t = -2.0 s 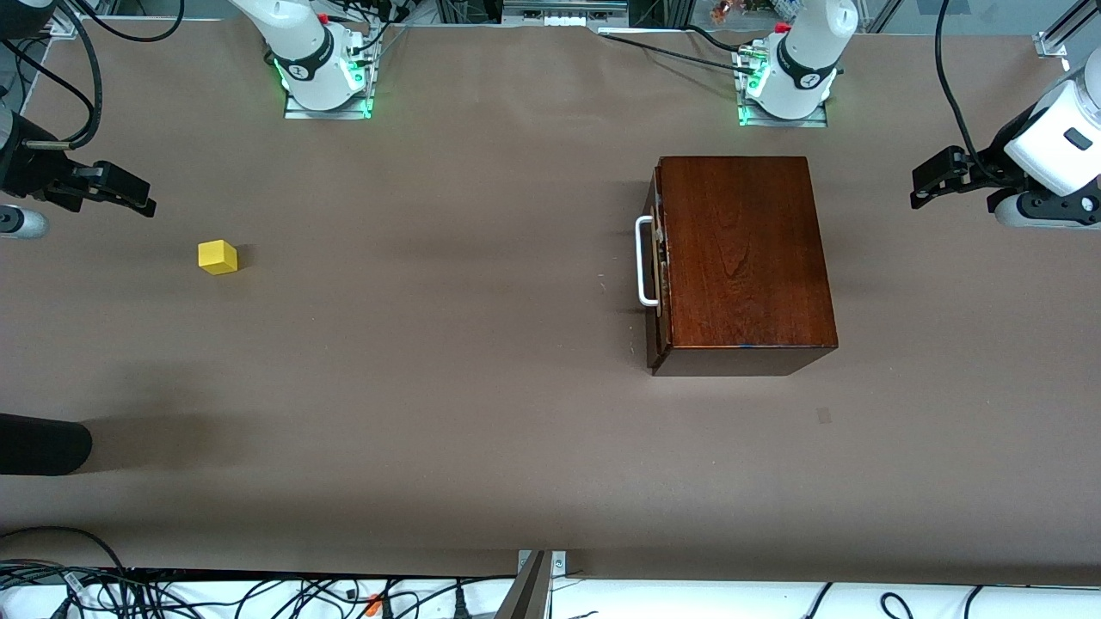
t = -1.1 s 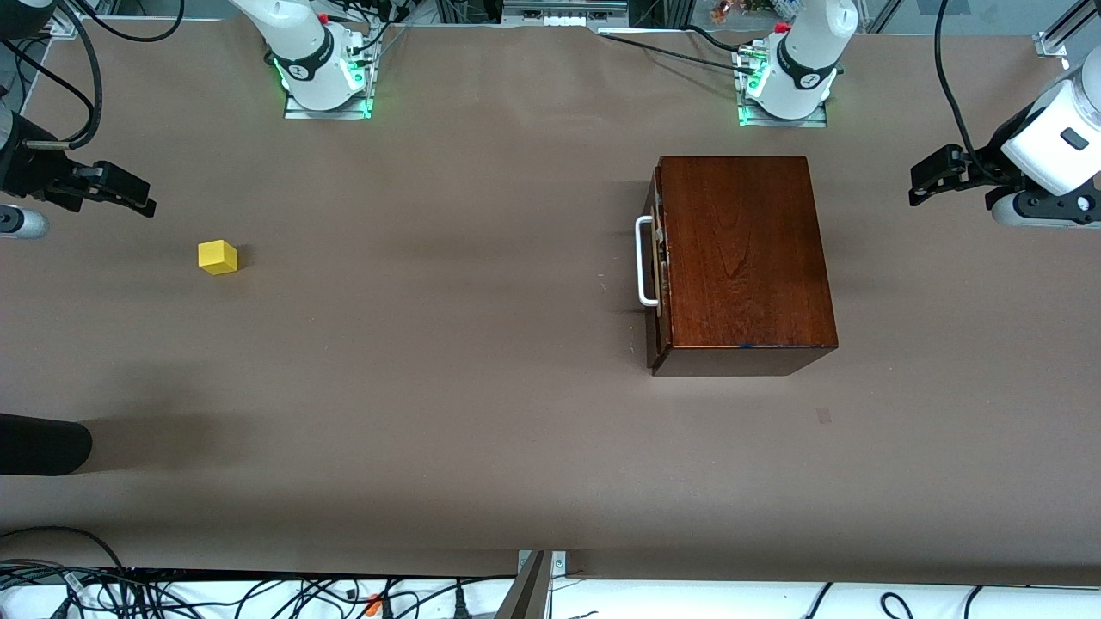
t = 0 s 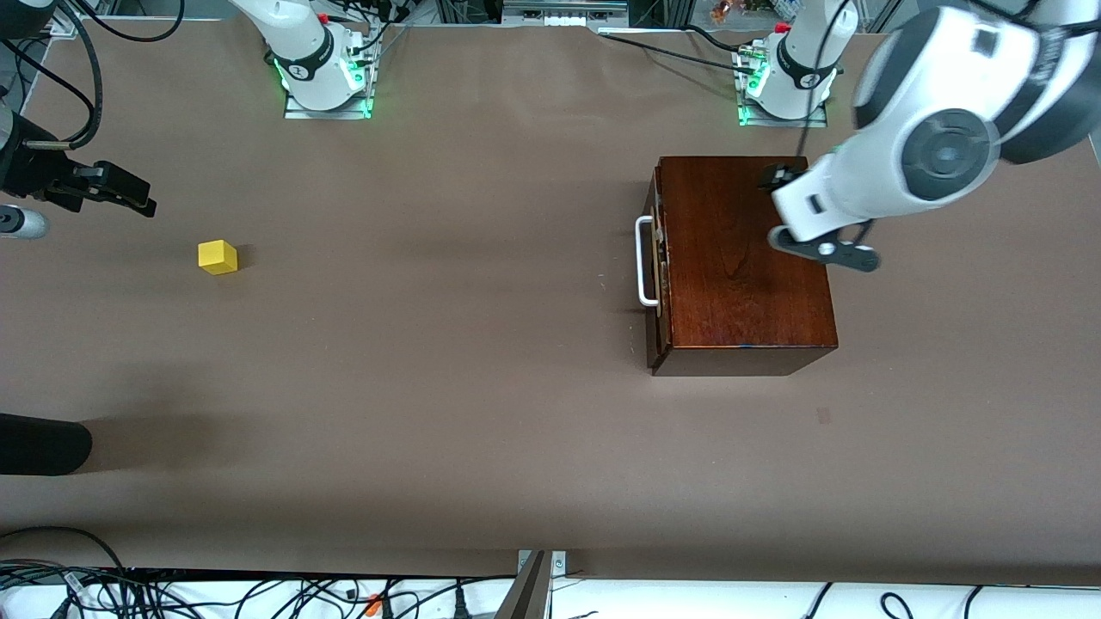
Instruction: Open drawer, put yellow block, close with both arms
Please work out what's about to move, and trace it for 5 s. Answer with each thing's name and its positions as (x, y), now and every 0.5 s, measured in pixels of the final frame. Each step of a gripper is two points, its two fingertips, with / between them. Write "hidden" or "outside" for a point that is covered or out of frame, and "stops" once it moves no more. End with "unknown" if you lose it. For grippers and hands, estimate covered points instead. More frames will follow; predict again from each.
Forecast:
wooden drawer with white handle: (726, 261) (726, 261) (726, 261) (726, 261) (726, 261) (726, 261) (726, 261) (724, 261) (710, 261) (697, 261) (684, 261)
robot's left gripper: (769, 188)/(828, 205) (665, 219)/(720, 232) (604, 235)/(655, 242) (601, 246)/(649, 252) (604, 251)/(651, 255) (604, 255)/(651, 258) (599, 254)/(645, 256) (595, 257)/(641, 257) (576, 258)/(623, 258) (562, 256)/(609, 257) (549, 256)/(596, 257)

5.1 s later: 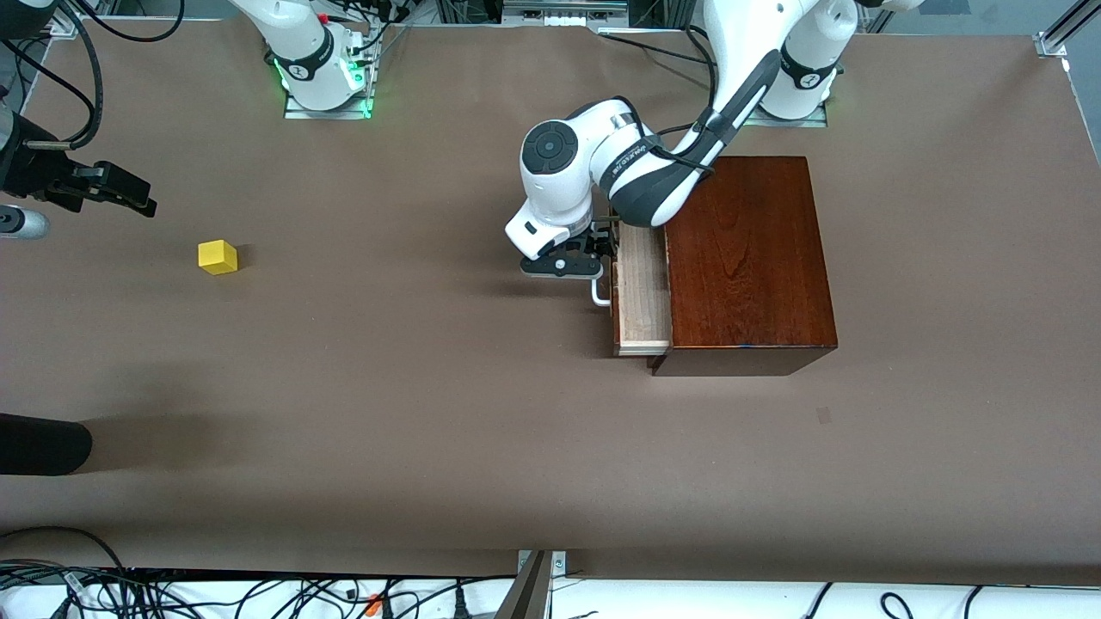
yellow block: (217, 256) (217, 256) (217, 256) (217, 256) (217, 256) (217, 256) (217, 256) (217, 256) (211, 257) (176, 260) (119, 228)
robot's left gripper: (548, 256)/(595, 258) (545, 251)/(593, 253) (556, 225)/(608, 224) (658, 242)/(721, 233) (804, 249)/(875, 256) (888, 235)/(962, 246) (913, 238)/(986, 246) (917, 225)/(989, 230) stops
robot's right gripper: (83, 206)/(149, 208) (74, 205)/(140, 209) (49, 202)/(114, 208) (8, 200)/(72, 200) (85, 235)/(141, 227) (157, 258)/(206, 249) (181, 265)/(226, 258) (190, 265)/(234, 258) (206, 264)/(234, 259) (164, 266)/(192, 261) (102, 235)/(137, 231)

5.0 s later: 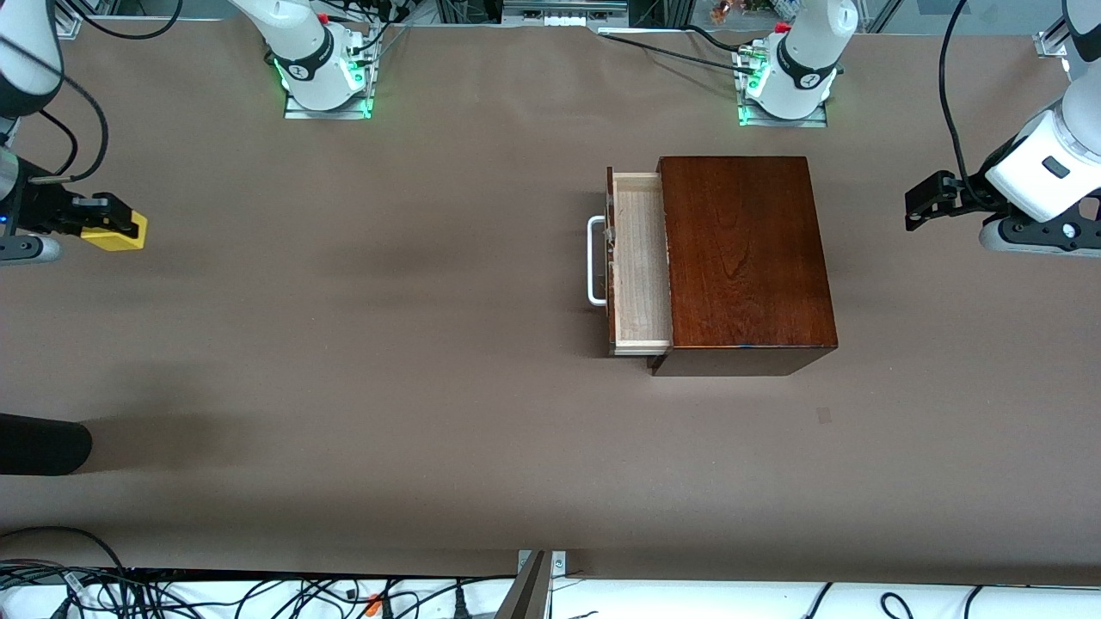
yellow block: (115, 229) (253, 214) (411, 196) (553, 195) (620, 203) (636, 213) (636, 223) (636, 227) stops
robot's left gripper: (911, 223)/(983, 228) (907, 223)/(979, 228) (900, 222)/(972, 228) (900, 222)/(972, 228) (900, 222)/(972, 228) (900, 222)/(972, 228) (900, 222)/(972, 228) (900, 222)/(972, 228) (900, 222)/(972, 228) (891, 219)/(963, 227) (841, 193)/(909, 207)
robot's right gripper: (101, 236)/(136, 232) (224, 212)/(256, 220) (389, 182)/(414, 205) (538, 169)/(553, 198) (616, 176)/(624, 204) (634, 186)/(638, 214) (634, 196)/(637, 223) (638, 202)/(639, 229) (638, 192)/(640, 236) (621, 162)/(624, 212) (453, 163)/(483, 215)

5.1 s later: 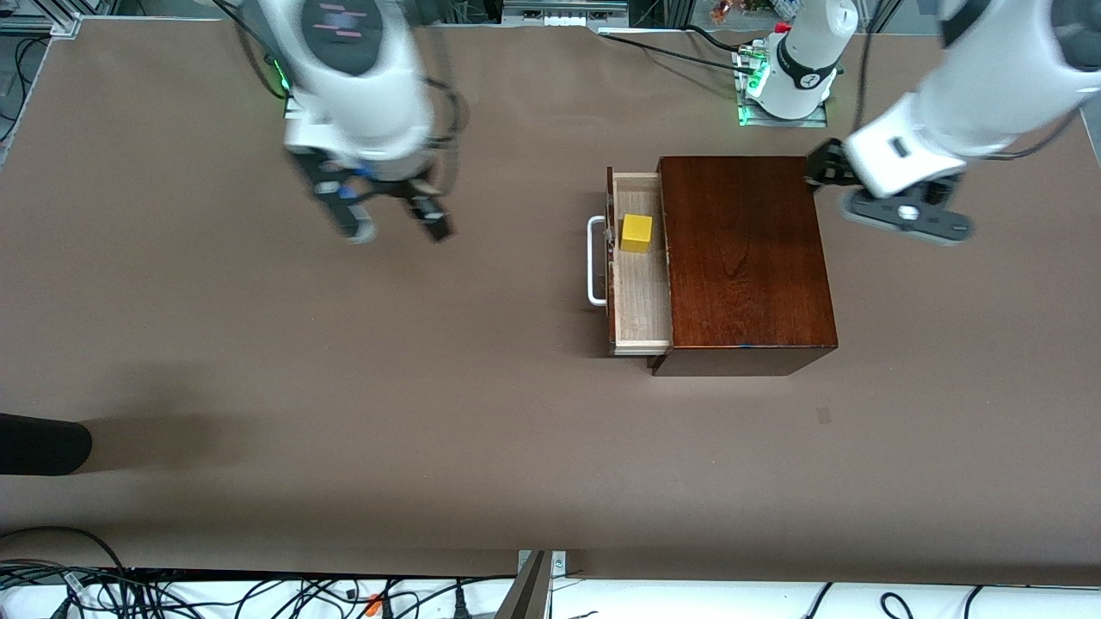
yellow block: (636, 232) (636, 232) (636, 232) (636, 232) (636, 232) (637, 232) (644, 232) (659, 232) hidden hidden hidden
wooden drawer with white handle: (678, 261) (678, 261) (678, 261) (678, 261) (678, 261) (678, 261) (687, 261) (702, 261) (713, 261) (723, 261) (728, 261)
robot's left gripper: (811, 187)/(877, 206) (691, 168)/(744, 203) (595, 177)/(615, 231) (578, 205)/(568, 255) (580, 227)/(566, 272) (582, 229)/(568, 273) (591, 230)/(578, 275) (608, 234)/(599, 281) (622, 240)/(615, 287) (642, 241)/(638, 290) (636, 238)/(635, 287)
robot's right gripper: (393, 168)/(431, 218) (209, 174)/(263, 208) (102, 203)/(166, 211) (86, 213)/(152, 213) stops

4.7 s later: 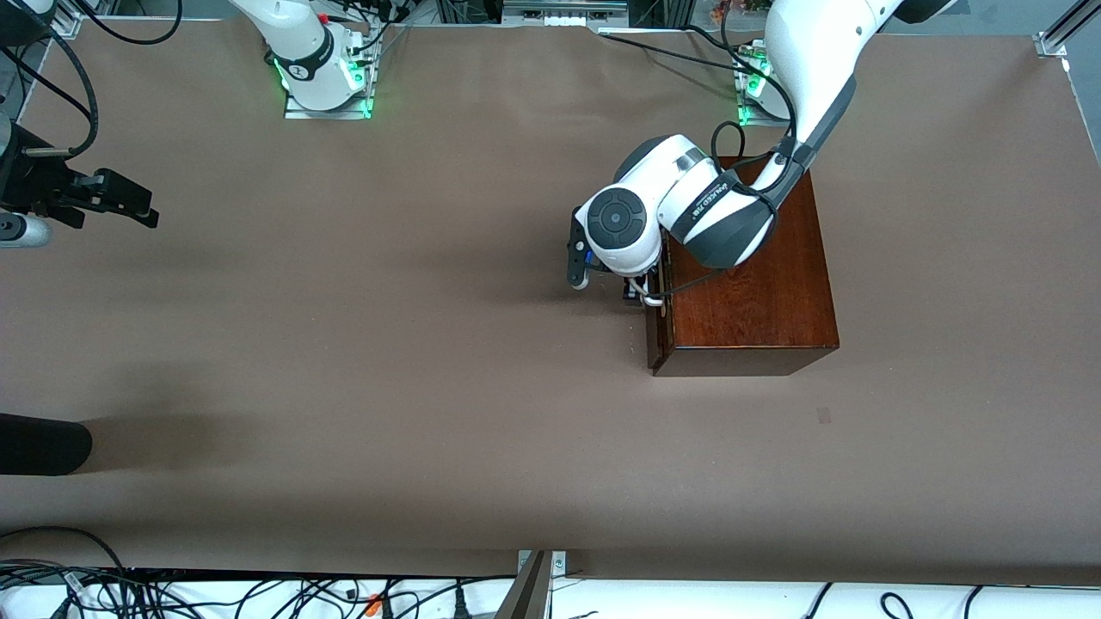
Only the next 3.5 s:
robot's left gripper: (642, 241)/(638, 290) (615, 224)/(620, 274) (660, 220)/(684, 272) (758, 213)/(805, 259) (882, 211)/(953, 237) (908, 196)/(981, 205) stops

